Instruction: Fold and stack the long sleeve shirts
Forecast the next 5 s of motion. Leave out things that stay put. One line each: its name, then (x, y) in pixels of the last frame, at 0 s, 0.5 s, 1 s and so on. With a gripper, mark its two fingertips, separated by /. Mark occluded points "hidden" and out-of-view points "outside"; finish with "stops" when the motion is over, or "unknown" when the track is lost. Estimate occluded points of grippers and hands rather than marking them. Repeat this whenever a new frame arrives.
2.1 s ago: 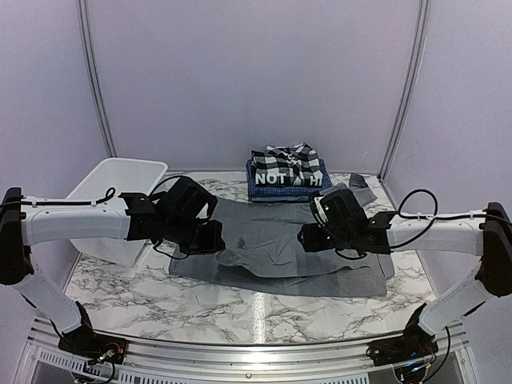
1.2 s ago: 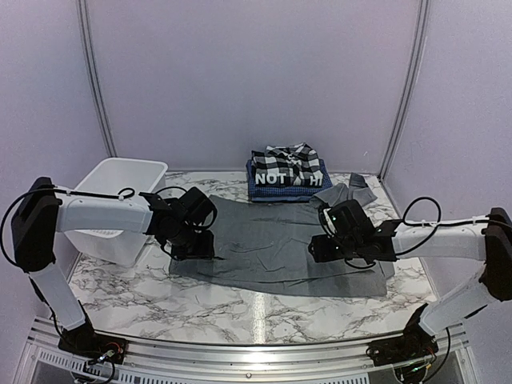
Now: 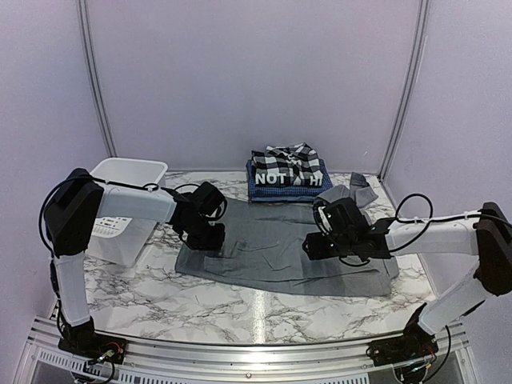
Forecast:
grey long sleeve shirt: (290, 246) (290, 246) (290, 246) (290, 246) (290, 246) (290, 252) (290, 267) (290, 272) stops
robot's left gripper: (217, 248)/(220, 248) (212, 243)/(212, 243) (201, 246)/(209, 246) (202, 234)/(215, 233) (217, 260)/(220, 261) (215, 266)/(217, 266) (207, 292)/(211, 293) (202, 247)/(225, 248) (191, 221)/(222, 222) (191, 203)/(217, 205) (202, 211)/(216, 213)
robot's right gripper: (304, 246)/(320, 244) (303, 249)/(319, 246) (307, 252)/(323, 250) (313, 253)/(329, 251) (304, 249)/(320, 248) (303, 259)/(318, 258) (306, 286)/(322, 285) (339, 211)/(355, 216) (356, 197)/(372, 204) (358, 186)/(372, 193) (363, 191)/(365, 192)

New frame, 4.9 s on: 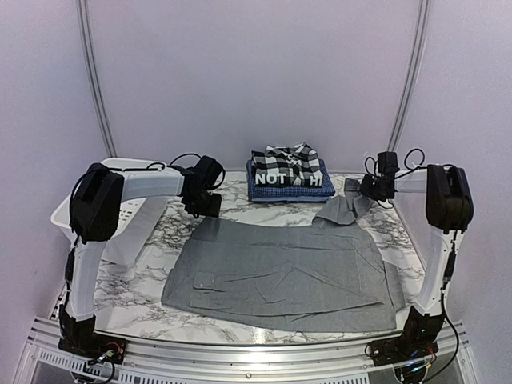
grey long sleeve shirt: (290, 272) (290, 272) (289, 272) (289, 271) (288, 270) (288, 270) (288, 274) (288, 278) (288, 283) (286, 285) (284, 287)
robot's left gripper: (201, 210)/(216, 212) (207, 215)/(213, 216) (211, 216)/(211, 216) (210, 216)/(210, 216) (207, 210)/(207, 210) (204, 211)/(204, 211) (197, 227)/(197, 227) (196, 235)/(196, 235) (196, 236)/(199, 236) (188, 233)/(202, 232) (223, 241)/(237, 237)
robot's right gripper: (363, 191)/(366, 192) (367, 183)/(368, 184) (361, 181)/(372, 186) (363, 196)/(363, 196) (378, 163)/(378, 163) (380, 171)/(380, 171) (376, 188)/(376, 188) (382, 205)/(382, 205) (379, 225)/(379, 225) (360, 231)/(360, 231) (311, 253)/(311, 253)

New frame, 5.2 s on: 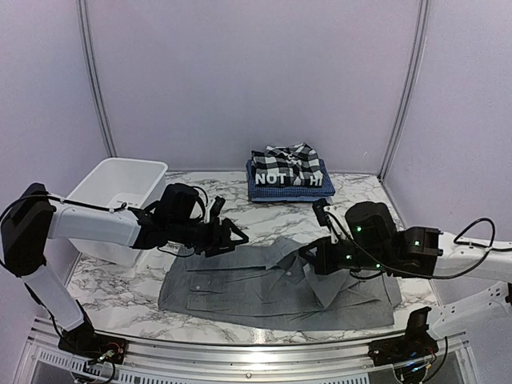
robot's left gripper: (234, 247)/(247, 240) (252, 243)/(262, 236) (263, 244)/(267, 241) (261, 245)/(261, 245) (280, 270)/(280, 270) (274, 301)/(274, 301) (274, 305)/(274, 305) (274, 303)/(274, 303) (271, 292)/(271, 292) (277, 261)/(277, 261) (238, 239)/(238, 239)
robot's right gripper: (301, 252)/(301, 252) (289, 247)/(289, 247) (293, 244)/(293, 244) (297, 243)/(309, 243) (321, 224)/(334, 227) (362, 234)/(375, 240) (368, 244)/(378, 250) (380, 252)/(380, 252) (380, 253)/(387, 258) (356, 240)/(361, 242) (348, 243)/(354, 245)

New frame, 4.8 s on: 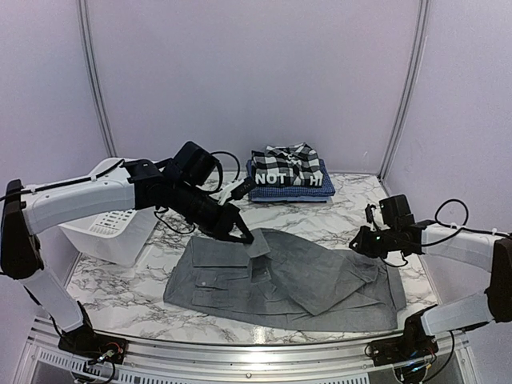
robot's left gripper: (252, 240)/(252, 240) (232, 250)/(232, 250) (218, 246)/(225, 244) (207, 254)/(223, 252) (212, 262)/(222, 260) (220, 258)/(220, 258) (211, 256)/(211, 256) (210, 239)/(210, 239) (199, 256)/(199, 256) (190, 252)/(200, 252) (209, 241)/(218, 240)
robot's right gripper: (349, 245)/(354, 247) (348, 241)/(357, 243) (346, 233)/(358, 235) (343, 236)/(355, 239) (343, 236)/(354, 239) (343, 238)/(354, 241) (338, 244)/(350, 245) (341, 250)/(354, 253) (350, 264)/(361, 267) (341, 248)/(352, 250) (322, 279)/(330, 281)

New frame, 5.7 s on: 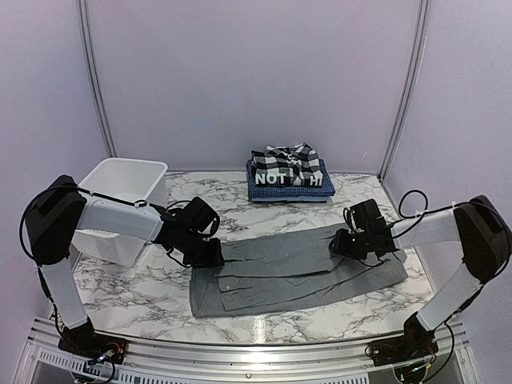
grey long sleeve shirt: (293, 273) (294, 276) (296, 275) (296, 273) (297, 272) (308, 265) (322, 256) (322, 260) (320, 266) (313, 278) (311, 281)
robot's left gripper: (214, 266)/(223, 265) (219, 276)/(228, 275) (210, 259)/(219, 258) (208, 251)/(217, 251) (218, 243)/(228, 243) (220, 246)/(229, 246) (233, 247)/(243, 247) (247, 265)/(257, 266) (247, 286)/(247, 286) (231, 309)/(231, 309) (221, 300)/(233, 303)
robot's right gripper: (331, 246)/(342, 249) (327, 234)/(337, 235) (335, 254)/(341, 256) (359, 241)/(369, 247) (373, 251)/(383, 258) (382, 226)/(391, 232) (372, 211)/(385, 218) (345, 225)/(361, 230) (312, 277)/(330, 279) (320, 283)/(340, 287) (302, 331)/(321, 333)

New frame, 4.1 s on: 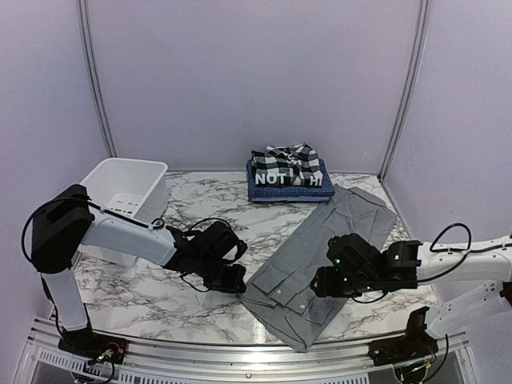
grey long sleeve shirt: (319, 266) (312, 280) (311, 281) (311, 281) (311, 281) (311, 281) (309, 283) (294, 290) (289, 290) (302, 275) (312, 265)
robot's left gripper: (244, 290)/(244, 290) (231, 309)/(231, 309) (224, 296)/(236, 299) (234, 294)/(246, 298) (237, 293)/(250, 299) (244, 296)/(250, 298) (247, 303)/(247, 303) (221, 320)/(221, 320) (226, 313)/(226, 313) (256, 271)/(256, 271) (271, 259)/(271, 259)
robot's right gripper: (312, 284)/(330, 285) (316, 289)/(336, 292) (303, 333)/(322, 335) (306, 344)/(321, 351) (308, 338)/(319, 346) (309, 337)/(316, 343) (313, 338)/(314, 338) (304, 345)/(304, 345) (287, 349)/(287, 349) (316, 306)/(316, 306) (342, 289)/(342, 289)

